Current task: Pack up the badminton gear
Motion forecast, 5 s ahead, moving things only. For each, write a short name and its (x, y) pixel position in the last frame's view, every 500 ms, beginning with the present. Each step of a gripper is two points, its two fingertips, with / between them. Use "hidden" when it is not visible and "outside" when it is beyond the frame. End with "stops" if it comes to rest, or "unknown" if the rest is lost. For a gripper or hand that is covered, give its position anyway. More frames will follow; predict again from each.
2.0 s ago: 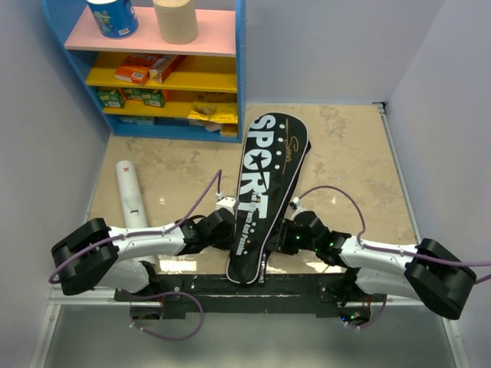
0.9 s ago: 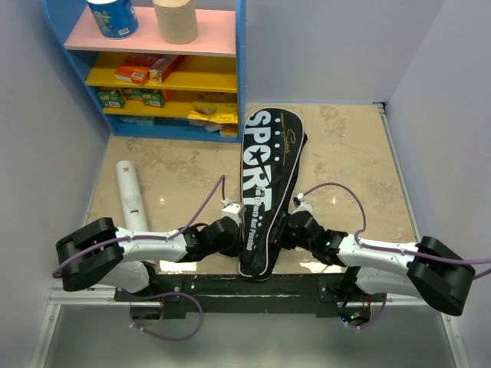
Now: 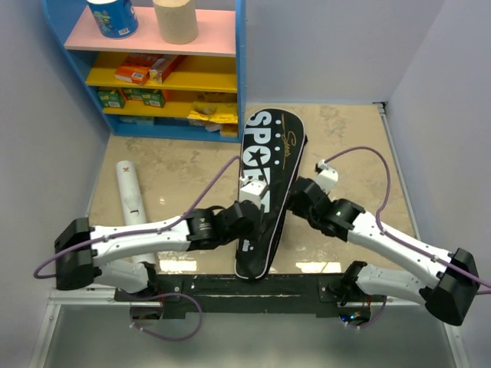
black SPORT racket bag: (267, 184) (267, 184) (267, 184) (265, 185) (274, 188) (285, 184) (265, 184) (247, 199) stops
robot's left gripper: (259, 225)/(264, 227) (280, 225)/(287, 228) (276, 228)/(282, 232) (274, 230)/(279, 233) (255, 228)/(261, 230) (241, 204)/(247, 204) (223, 202)/(229, 202) (230, 188)/(236, 189) (237, 196)/(242, 197) stops
robot's right gripper: (288, 198)/(301, 204) (303, 162)/(319, 169) (295, 160)/(308, 166) (290, 152)/(293, 153) (312, 172)/(312, 172) (323, 202)/(323, 202) (303, 189)/(304, 190) (296, 199)/(305, 204) (317, 197)/(326, 202) (315, 195)/(322, 198) (316, 194)/(320, 197)

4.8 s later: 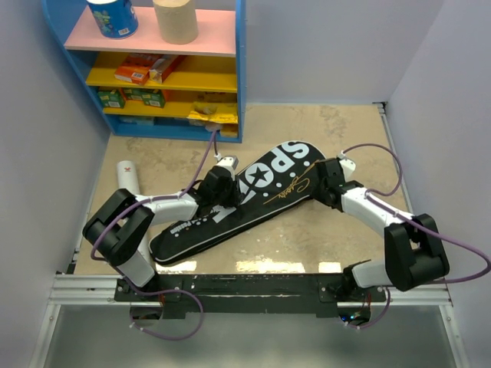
black SPORT racket bag: (247, 199) (247, 199) (247, 199) (247, 199) (246, 199) (243, 193) (239, 182) stops
robot's left gripper: (237, 196)/(242, 197) (238, 196)/(242, 197) (237, 196)/(242, 197) (238, 196)/(243, 197) (237, 196)/(242, 197) (230, 182)/(234, 182) (228, 173)/(233, 173) stops
robot's right gripper: (316, 194)/(321, 197) (317, 194)/(319, 195) (317, 193)/(323, 196) (320, 197)/(326, 198) (314, 188)/(321, 189) (312, 193)/(319, 194) (306, 194)/(314, 195) (302, 191)/(309, 191) (304, 189)/(306, 188) (306, 188)/(306, 188) (283, 198)/(283, 198)

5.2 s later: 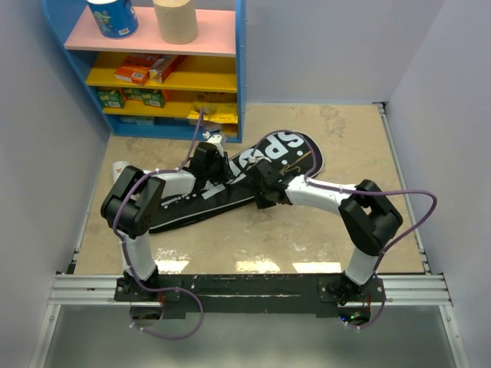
black SPORT racket bag: (238, 182) (243, 187) (255, 180) (285, 159) (293, 153) (295, 153) (303, 158) (313, 165) (319, 173) stops
robot's left gripper: (228, 174)/(233, 174) (231, 178)/(237, 179) (215, 166)/(224, 167) (203, 187)/(212, 188) (198, 196)/(209, 198) (201, 198)/(211, 199) (210, 194)/(211, 194) (214, 192)/(215, 192) (221, 201)/(222, 201) (216, 204)/(216, 204) (220, 210)/(222, 210)
robot's right gripper: (260, 205)/(260, 205) (230, 221)/(230, 221) (248, 214)/(248, 214) (288, 184)/(288, 184) (294, 183)/(294, 183) (293, 184)/(293, 184) (291, 186)/(291, 186) (260, 201)/(260, 201) (218, 217)/(218, 217) (210, 221)/(215, 220) (224, 207)/(241, 203)

